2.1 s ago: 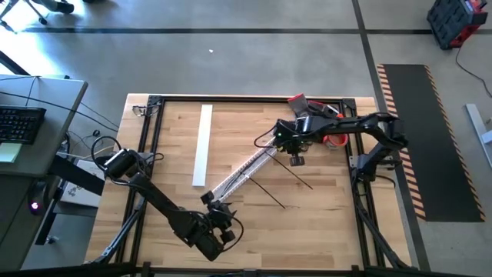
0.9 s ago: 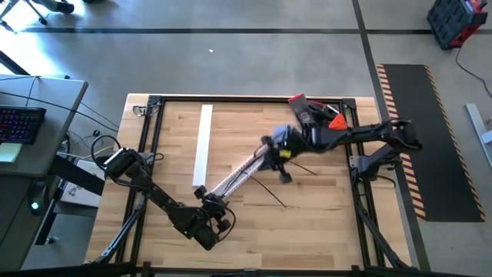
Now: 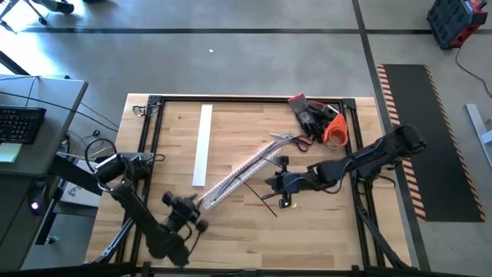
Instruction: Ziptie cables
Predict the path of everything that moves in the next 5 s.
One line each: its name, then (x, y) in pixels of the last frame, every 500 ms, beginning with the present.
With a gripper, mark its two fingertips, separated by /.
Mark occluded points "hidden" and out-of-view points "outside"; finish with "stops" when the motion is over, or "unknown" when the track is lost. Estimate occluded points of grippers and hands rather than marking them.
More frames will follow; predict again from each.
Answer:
white duct cover strip: (202, 145) (202, 145) (203, 144) (208, 147) (216, 153) (225, 160) (237, 178) (251, 202) (261, 219) stops
robot's left gripper: (199, 195)/(203, 198) (194, 150)/(207, 155) (198, 146)/(209, 149) (201, 151)/(210, 155) (207, 162)/(215, 166) (218, 163)/(225, 169) (233, 173)/(239, 181) (254, 208)/(259, 217) (253, 211)/(260, 223) (241, 202)/(250, 214) (234, 204)/(243, 217)
robot's right gripper: (265, 181)/(265, 181) (268, 196)/(268, 196) (269, 200)/(269, 200) (269, 200)/(269, 200) (271, 206)/(271, 206) (270, 205)/(270, 205) (284, 203)/(284, 203) (296, 215)/(296, 215) (280, 216)/(277, 209) (264, 232)/(255, 218) (258, 222)/(253, 212)

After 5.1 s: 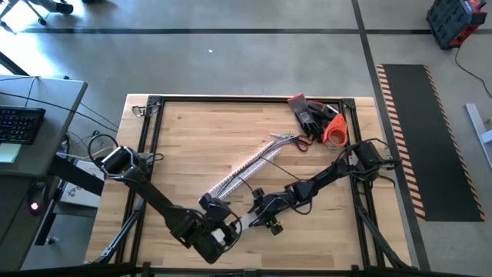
white duct cover strip: (261, 215) (266, 205) (267, 205) (267, 206) (267, 205) (263, 201) (260, 198) stops
robot's left gripper: (232, 203)/(241, 216) (208, 172)/(211, 176) (208, 174)/(208, 175) (216, 185)/(216, 185) (222, 192)/(223, 192) (225, 195)/(225, 195) stops
robot's right gripper: (257, 221)/(253, 211) (254, 196)/(254, 195) (257, 207)/(257, 207) (251, 222)/(245, 210) (252, 216)/(247, 205) (250, 215)/(245, 205) (250, 210)/(250, 210) (251, 216)/(244, 205) (250, 212)/(244, 204) (244, 209)/(244, 208) (252, 214)/(245, 203)

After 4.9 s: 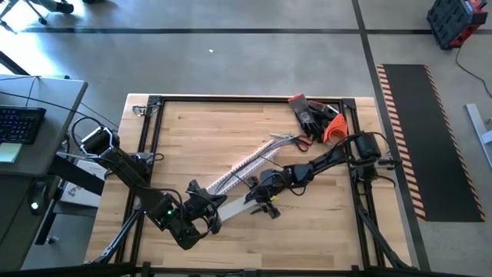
white duct cover strip: (259, 196) (259, 197) (258, 197) (260, 196) (261, 195) (262, 184) (261, 158) (257, 146) (249, 155) (241, 163) (236, 168)
robot's left gripper: (227, 197)/(227, 197) (227, 197)/(227, 197) (227, 198)/(227, 198) (226, 198)/(226, 198) (225, 199)/(225, 199) (222, 198)/(222, 198) (207, 194)/(207, 194) (201, 196)/(202, 196) (201, 190)/(201, 190) (202, 199)/(202, 199) (203, 200)/(203, 200)
robot's right gripper: (250, 213)/(245, 205) (252, 212)/(244, 197) (248, 210)/(243, 201) (249, 211)/(245, 201) (252, 215)/(247, 205) (241, 206)/(234, 196) (235, 180)/(228, 170) (241, 172)/(233, 161) (226, 191)/(219, 182) (221, 194)/(214, 186) (222, 190)/(216, 181)

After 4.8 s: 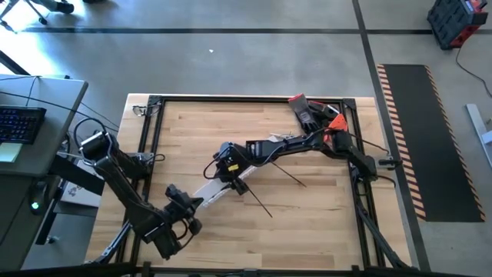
robot's left gripper: (203, 199)/(203, 199) (205, 201)/(205, 201) (208, 196)/(208, 196) (209, 197)/(209, 197) (209, 197)/(210, 197) (208, 190)/(208, 190) stops
robot's right gripper: (221, 190)/(215, 181) (223, 190)/(217, 181) (225, 187)/(219, 178) (222, 187)/(217, 178) (223, 189)/(217, 180) (223, 189)/(217, 180) (224, 189)/(218, 180) (224, 189)/(219, 181) (225, 191)/(219, 183) (222, 187)/(214, 174) (242, 172)/(242, 170)

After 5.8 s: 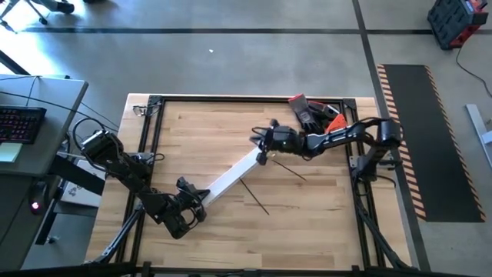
white duct cover strip: (237, 171) (236, 173) (236, 174) (236, 174) (237, 175) (239, 176) (240, 178) (240, 178) (240, 178) (242, 178) (248, 181)
slotted white duct with zip-tied cables: (238, 173) (237, 175) (237, 176) (237, 176) (237, 176) (240, 177) (241, 179) (241, 179) (241, 179) (242, 179) (248, 183)
robot's left gripper: (209, 193)/(209, 193) (209, 193)/(209, 193) (209, 194)/(209, 194) (228, 179)/(228, 179) (233, 181)/(233, 181) (234, 181)/(234, 181) (234, 182)/(234, 182) (234, 183)/(234, 183) (247, 179)/(247, 179) (248, 184)/(249, 184) (219, 199)/(219, 199)
robot's right gripper: (248, 140)/(248, 139) (262, 142)/(263, 142) (266, 151)/(266, 151) (263, 169)/(259, 158) (263, 165)/(253, 151) (266, 162)/(259, 153) (266, 167)/(257, 155) (263, 161)/(261, 145) (270, 168)/(267, 152) (270, 152)/(270, 149) (258, 140)/(258, 139)

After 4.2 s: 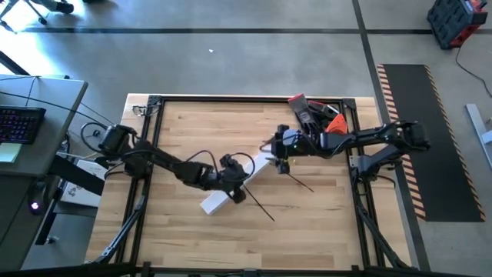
white duct cover strip: (240, 178) (243, 178) (251, 184) (262, 189) (261, 190) (265, 181) (268, 179) (264, 169) (261, 161) stops
slotted white duct with zip-tied cables: (241, 179) (243, 179) (251, 185) (261, 189) (260, 191) (265, 182) (268, 182) (264, 172) (261, 164) stops
robot's left gripper: (250, 176)/(250, 177) (240, 182)/(240, 182) (238, 215)/(238, 215) (249, 189)/(249, 189) (250, 150)/(250, 150) (236, 167)/(236, 167) (238, 184)/(238, 184) (236, 184)/(236, 184) (222, 168)/(222, 168) (204, 159)/(204, 159) (210, 148)/(210, 148)
robot's right gripper: (266, 159)/(265, 144) (270, 150)/(270, 149) (256, 135)/(256, 135) (273, 170)/(273, 170) (277, 217)/(277, 217) (286, 184)/(286, 183) (281, 205)/(281, 204) (272, 183)/(272, 182) (267, 173)/(267, 172) (298, 173)/(298, 172) (305, 175)/(305, 174)

